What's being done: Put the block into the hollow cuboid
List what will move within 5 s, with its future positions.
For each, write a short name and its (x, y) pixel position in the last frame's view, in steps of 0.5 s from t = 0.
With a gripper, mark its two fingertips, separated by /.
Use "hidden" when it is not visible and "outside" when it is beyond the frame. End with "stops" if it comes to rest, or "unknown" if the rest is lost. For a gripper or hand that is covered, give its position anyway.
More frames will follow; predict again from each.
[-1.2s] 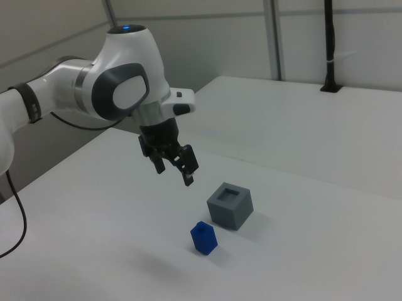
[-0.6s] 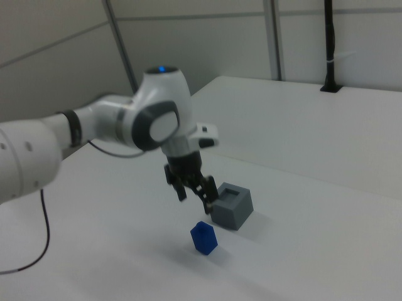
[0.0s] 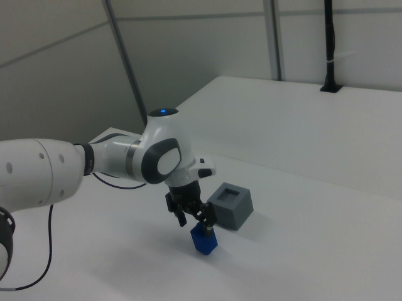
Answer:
blue block: (204, 238) (206, 240) (210, 212) (215, 193) (221, 186) (223, 185) (224, 189) (224, 193) stops
gripper: (209, 235)/(186, 225) (215, 237)/(199, 230) (212, 221)/(199, 215) (226, 175)/(212, 173) (231, 181)/(216, 178) (231, 183)/(217, 178) (231, 187)/(217, 183) (231, 194)/(214, 188) (218, 191)/(193, 180) (189, 180)/(162, 170) (187, 188)/(160, 178)

